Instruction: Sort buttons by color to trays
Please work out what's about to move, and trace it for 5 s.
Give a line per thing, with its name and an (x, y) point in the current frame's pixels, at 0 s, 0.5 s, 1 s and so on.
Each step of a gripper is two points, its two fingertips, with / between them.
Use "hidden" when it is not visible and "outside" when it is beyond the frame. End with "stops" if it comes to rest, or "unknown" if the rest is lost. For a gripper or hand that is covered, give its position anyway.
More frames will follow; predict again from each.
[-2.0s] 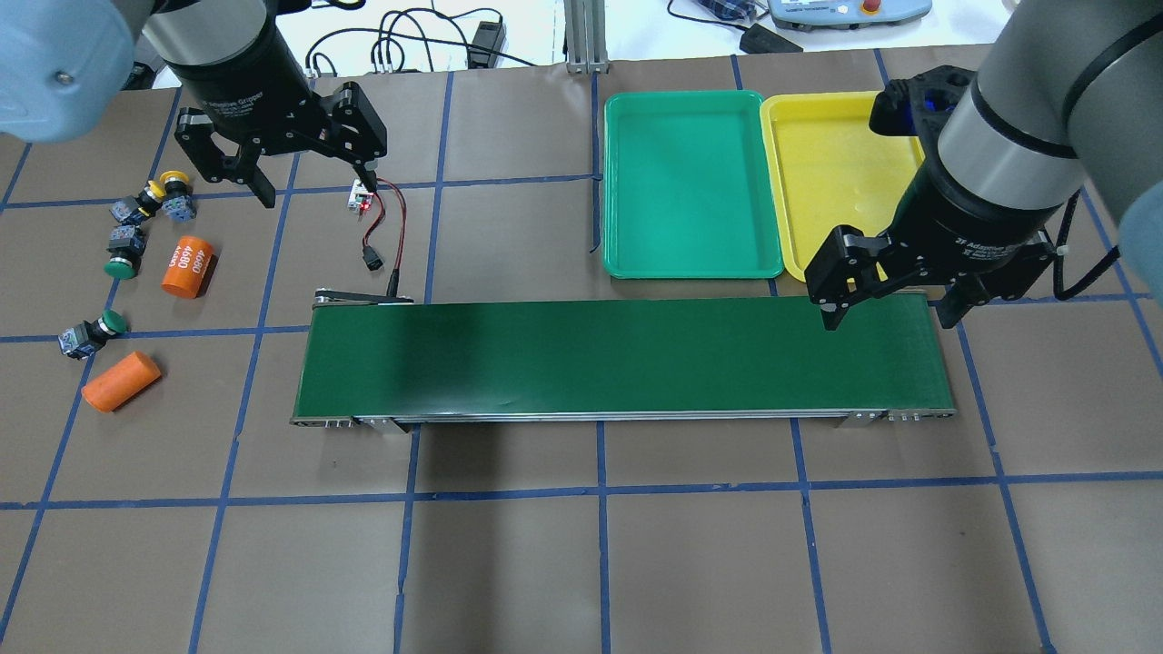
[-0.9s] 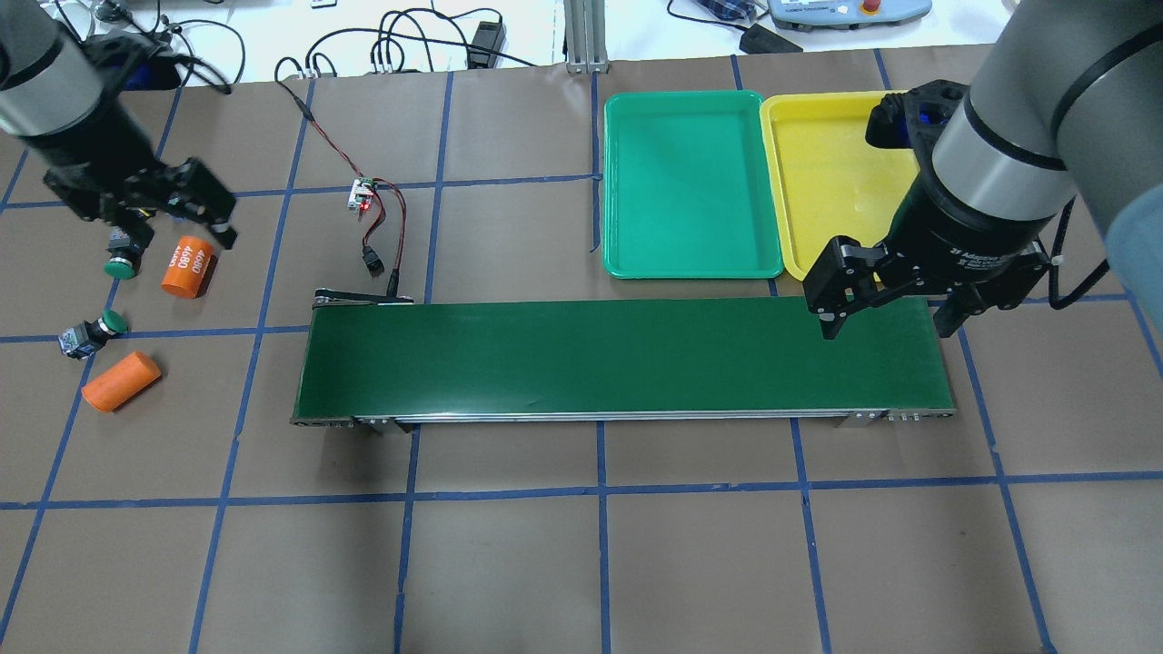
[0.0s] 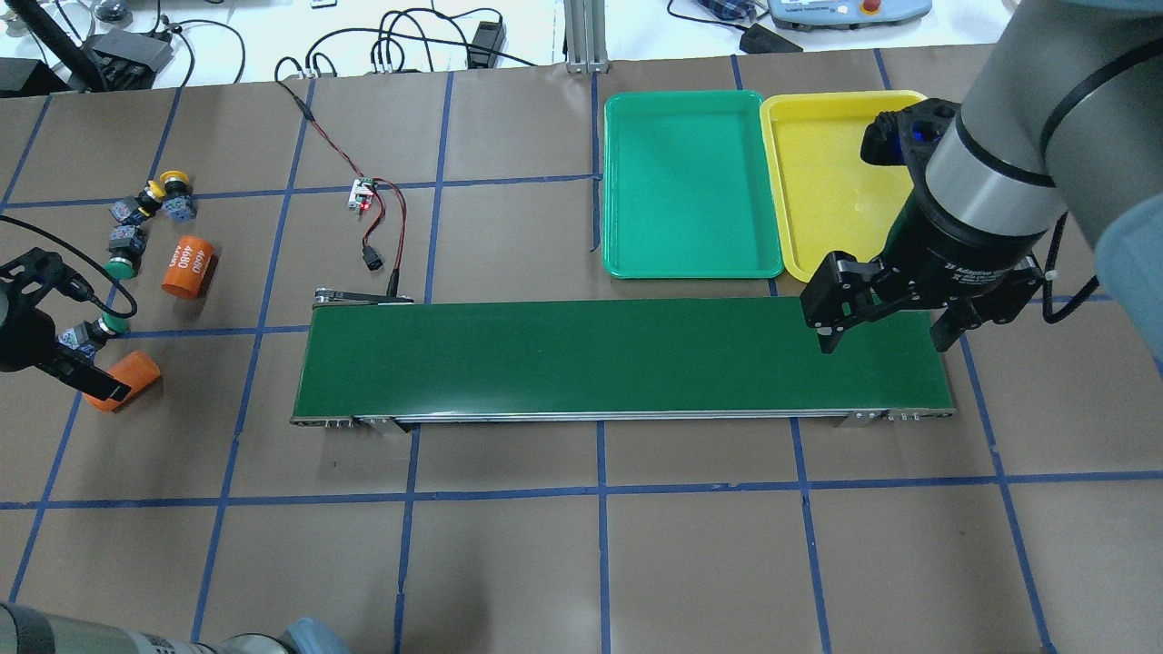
plain orange cylinder: (122, 381) (122, 381) (122, 372) (153, 350) (258, 337) (328, 334) (347, 348) (363, 353) (377, 352) (390, 351) (404, 351)
robot's left gripper: (78, 363)/(122, 394) (97, 365)/(133, 400) (116, 372)/(133, 396) (139, 330)/(145, 361) (277, 300)/(275, 335) (331, 324)/(330, 359) (334, 312)/(335, 377) (276, 261)/(285, 325) (150, 270)/(183, 309) (132, 263)/(180, 273) (153, 278)/(203, 278)
robot's right gripper: (826, 345)/(930, 344) (825, 349)/(929, 348) (826, 343)/(929, 342) (823, 304)/(926, 302) (823, 281)/(926, 279) (822, 279)/(925, 277) (822, 284)/(925, 282) stops

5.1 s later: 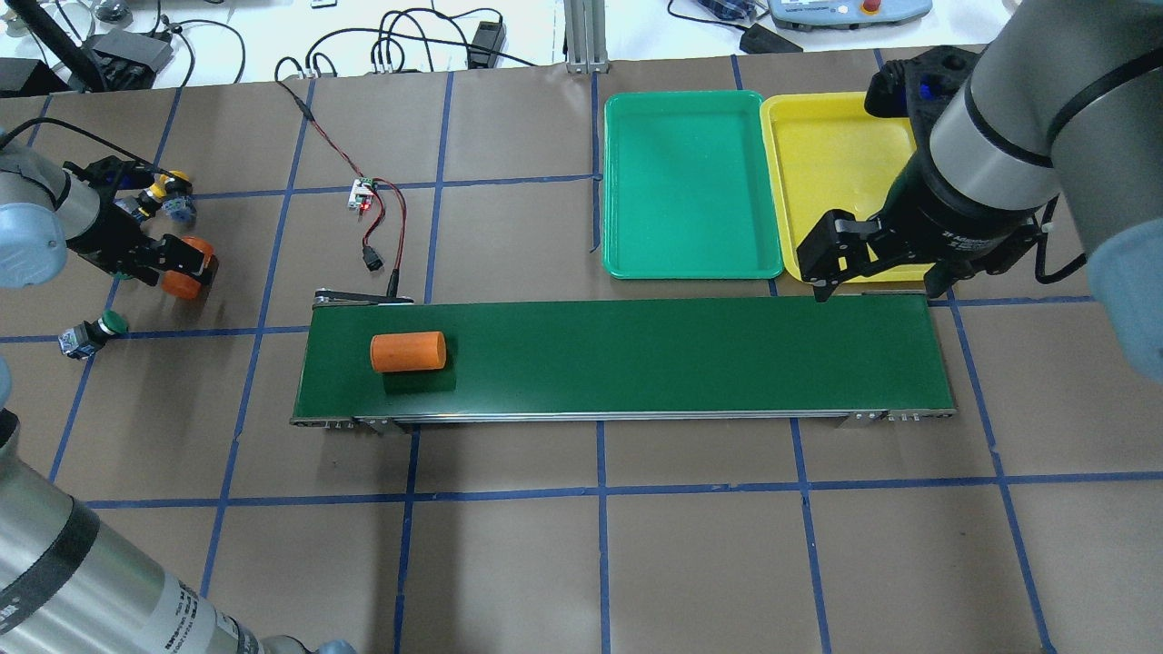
plain orange cylinder: (407, 351) (422, 351) (436, 351) (448, 351) (462, 351) (476, 351) (488, 351) (503, 351) (516, 350) (529, 349) (542, 349)
orange cylinder marked 4680: (187, 265) (184, 262) (190, 254) (252, 295) (328, 316) (364, 337) (375, 355) (388, 358) (402, 358) (414, 358) (427, 358)
robot's left gripper: (156, 279)/(206, 278) (169, 270)/(196, 271) (177, 255)/(199, 265) (255, 296)/(262, 322) (331, 303)/(329, 336) (358, 319)/(354, 354) (351, 304)/(344, 369) (248, 250)/(259, 315) (136, 249)/(168, 297) (84, 247)/(125, 279) (69, 280)/(122, 290)

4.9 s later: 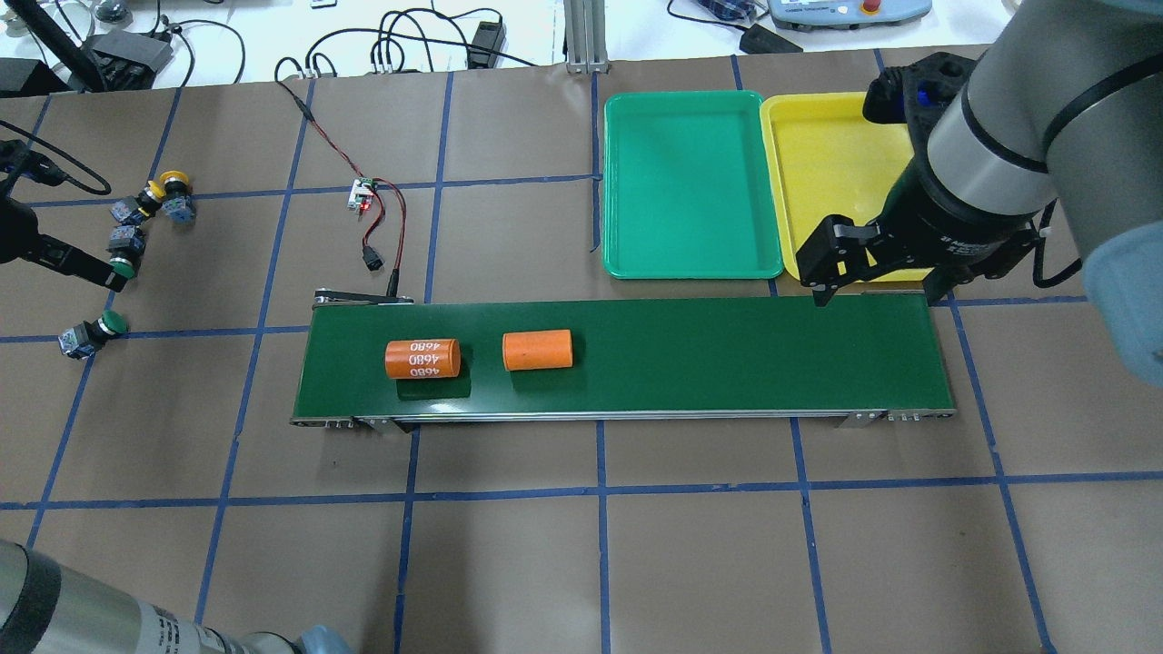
plain orange cylinder: (538, 349) (553, 349) (565, 349) (578, 349) (592, 348) (605, 347) (618, 347) (631, 347) (644, 347) (657, 347) (670, 347)
orange cylinder marked 4680: (423, 358) (437, 358) (449, 358) (462, 358) (475, 357) (489, 356) (502, 356) (515, 356) (527, 356) (540, 356) (552, 356)
green push button: (91, 334) (91, 334) (92, 334) (97, 324) (147, 319) (241, 321) (303, 331) (343, 347) (378, 360) (391, 360) (404, 360)
robot's left gripper: (71, 271)/(121, 285) (59, 305)/(111, 314) (67, 326)/(102, 351) (83, 336)/(100, 354) (107, 309)/(115, 327) (228, 306)/(230, 332) (324, 324)/(321, 352) (355, 338)/(351, 371) (325, 285)/(322, 351) (190, 244)/(214, 293) (133, 200)/(170, 234)
robot's right gripper: (820, 296)/(922, 293) (820, 298)/(923, 295) (820, 304)/(922, 301) (820, 306)/(922, 303) (820, 306)/(923, 303) (820, 306)/(923, 303) (820, 307)/(922, 304) (820, 316)/(922, 313) stops

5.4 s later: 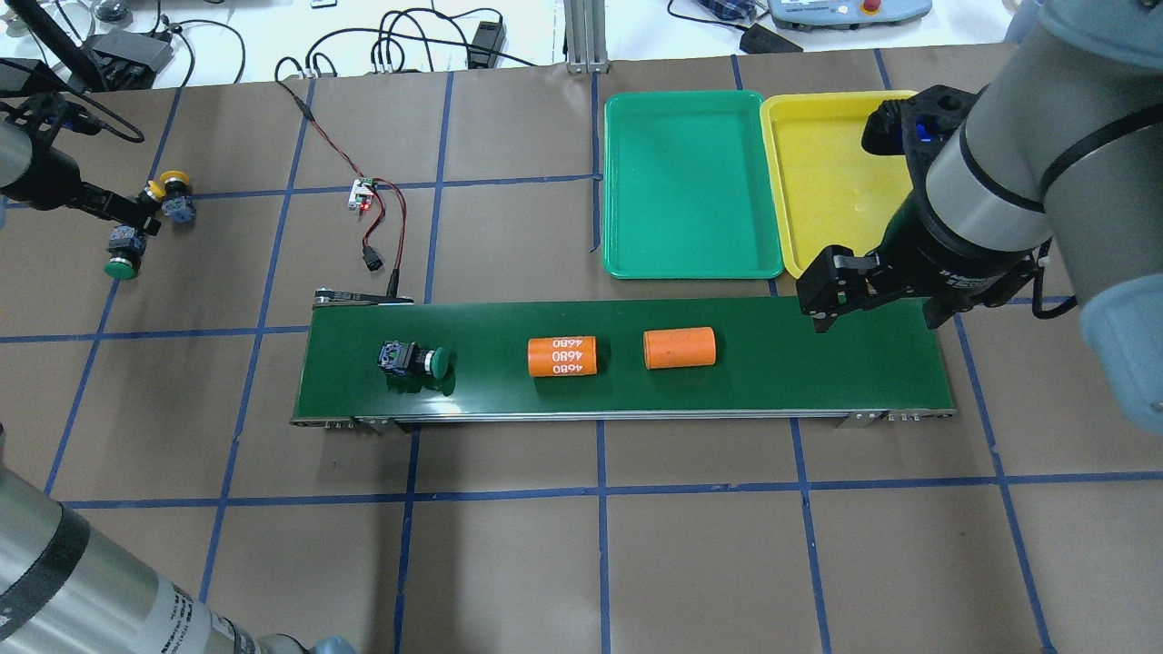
plain orange cylinder: (680, 347) (693, 346) (705, 346) (718, 345) (732, 345) (745, 345) (759, 345) (772, 345) (786, 345) (799, 344) (813, 344)
orange cylinder marked 4680: (561, 356) (574, 355) (587, 355) (600, 354) (614, 354) (628, 354) (642, 354) (656, 354) (669, 354) (682, 354) (695, 354)
green push button: (414, 360) (427, 360) (439, 360) (451, 360) (465, 360) (478, 360) (491, 360) (503, 360) (516, 359) (528, 359) (541, 358)
green push button: (124, 251) (124, 251) (124, 251) (124, 251) (143, 256) (162, 260) (215, 275) (320, 309) (377, 332) (395, 340) (412, 348)
robot's left gripper: (107, 212)/(155, 228) (92, 225)/(147, 228) (98, 246)/(152, 239) (84, 264)/(137, 252) (101, 261)/(140, 253) (124, 246)/(147, 242) (196, 284)/(220, 280) (330, 317)/(356, 312) (366, 345)/(394, 340) (314, 311)/(378, 297) (217, 214)/(279, 193)
robot's right gripper: (820, 322)/(921, 319) (815, 304)/(915, 305) (800, 256)/(896, 258) (781, 231)/(875, 240) (747, 242)/(840, 259) (748, 241)/(841, 260) (755, 234)/(839, 280) (760, 231)/(828, 296) (733, 242)/(787, 315) (728, 244)/(773, 320) (705, 259)/(741, 335)

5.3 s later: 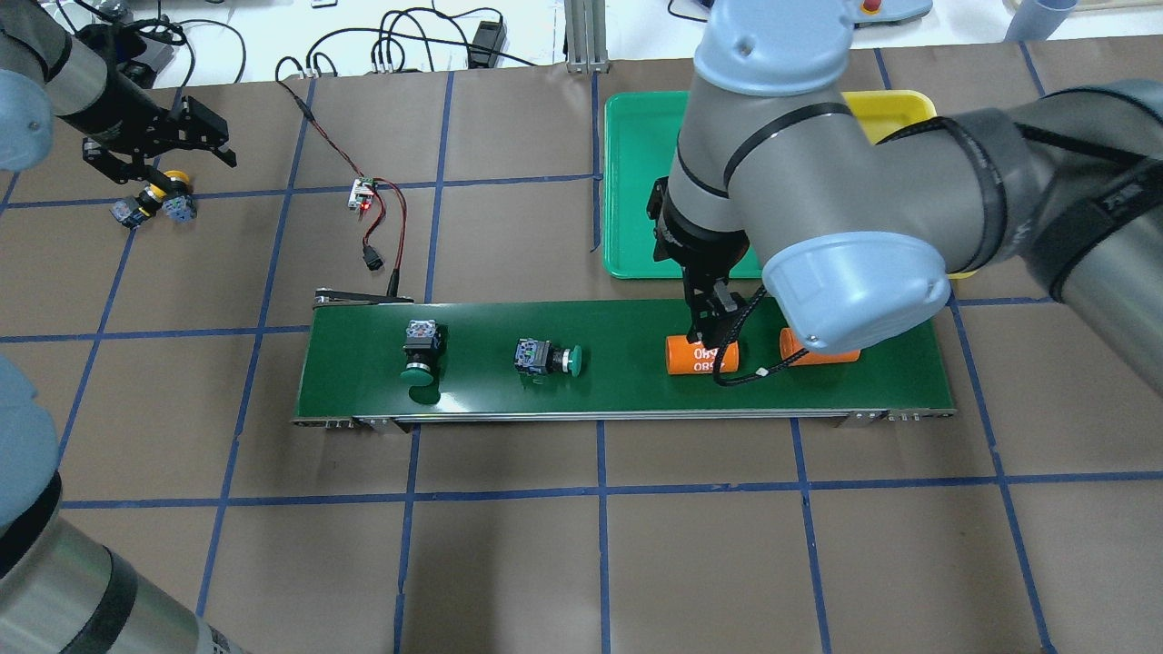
plain orange cylinder: (820, 343) (833, 343) (846, 343) (858, 343) (872, 343) (885, 342) (899, 342) (912, 342) (926, 341) (956, 347) hidden
orange cylinder marked 4680: (701, 354) (715, 352) (728, 352) (742, 352) (755, 352) (769, 352) (782, 352) (795, 352) (807, 351) (825, 351) (840, 351)
green push button: (547, 358) (560, 358) (574, 358) (586, 356) (599, 356) (612, 355) (621, 352) (627, 338) (665, 290) (721, 225) (722, 216)
green push button: (422, 352) (433, 352) (445, 352) (458, 352) (471, 352) (483, 352) (497, 352) (509, 352) (520, 351) (536, 351) (550, 351)
yellow push button: (176, 196) (176, 196) (176, 196) (176, 196) (176, 196) (173, 195) (183, 206) (227, 246) (294, 294) (358, 340) (385, 348)
robot's left gripper: (174, 186)/(233, 163) (138, 184)/(196, 166) (143, 177)/(199, 166) (151, 200)/(203, 182) (151, 213)/(202, 194) (164, 212)/(191, 201) (166, 211)/(190, 203) (232, 271)/(258, 264) (306, 322)/(334, 316) (352, 355)/(380, 350) (331, 331)/(383, 322)
robot's right gripper: (666, 263)/(697, 337) (619, 296)/(645, 364) (577, 308)/(599, 373) (572, 321)/(592, 384) (580, 324)/(597, 385) (603, 339)/(618, 391) (610, 344)/(620, 382) (610, 327)/(618, 355) (680, 259)/(687, 286) (708, 215)/(717, 241) (701, 207)/(709, 231)

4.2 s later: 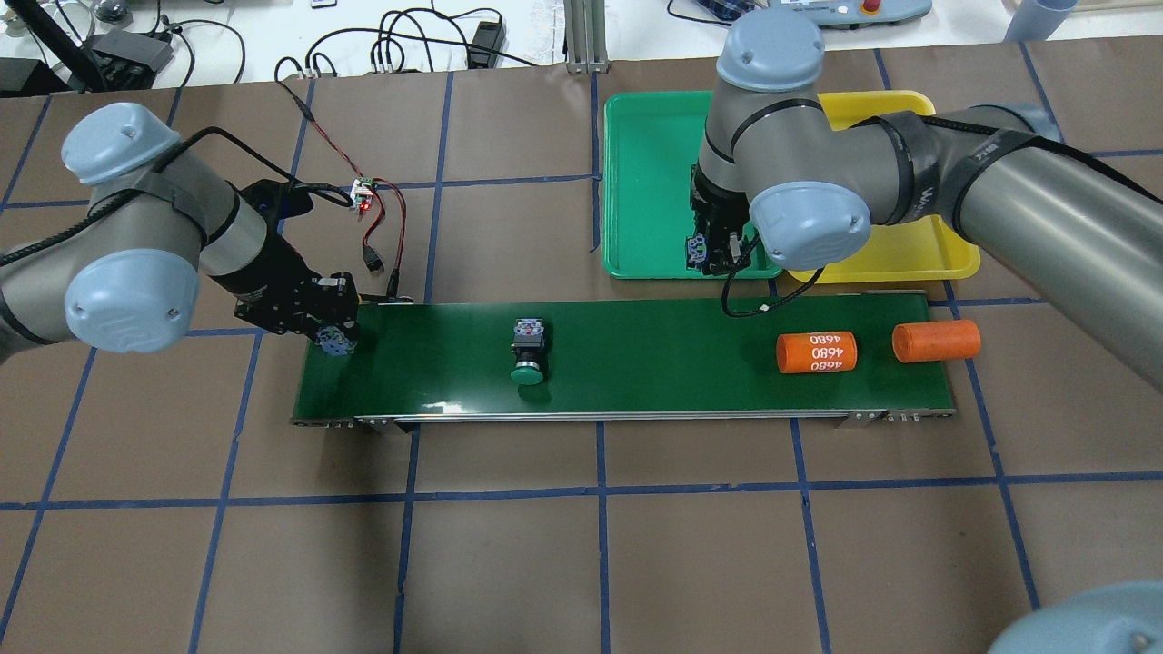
plain orange cylinder: (936, 340) (968, 351) hidden hidden hidden (1012, 345) (1012, 345) (1012, 345) (1012, 345) hidden hidden
orange cylinder marked 4680: (816, 352) (829, 351) (845, 351) (862, 351) (877, 351) (893, 351) (907, 350) (922, 349) (943, 360) (972, 385) (1001, 410)
green push button: (720, 249) (721, 212) (722, 221) (723, 233) (723, 244) (721, 247) (721, 247) (721, 247) (721, 247) hidden hidden
green push button: (529, 351) (541, 351) (555, 351) (570, 351) (585, 350) (600, 349) (614, 349) (628, 349) (643, 349) (659, 349) (675, 349)
yellow push button: (333, 327) (373, 347) (390, 348) (406, 346) (421, 345) (434, 345) (448, 344) (461, 344) (475, 343) (489, 343) (503, 343)
yellow push button: hidden (140, 203) (140, 203) (140, 203) (140, 203) (140, 203) (140, 203) (140, 203) (154, 211) (184, 227) (215, 244)
robot's left gripper: (327, 339)/(355, 334) (358, 357)/(388, 351) (279, 307)/(341, 295) (129, 235)/(189, 236) (88, 232)/(138, 241) (74, 224)/(118, 245) (84, 211)/(124, 234) (103, 200)/(141, 225) (128, 204)/(155, 225) (137, 214)/(154, 223) (183, 236)/(207, 235)
robot's right gripper: (703, 243)/(711, 270) (705, 204)/(713, 230) (703, 208)/(711, 232) (710, 220)/(718, 243) (709, 217)/(722, 253) (712, 179)/(751, 229) (717, 181)/(783, 220) (678, 244)/(756, 261) (650, 297)/(724, 301) (646, 328)/(717, 331) (643, 339)/(712, 339)

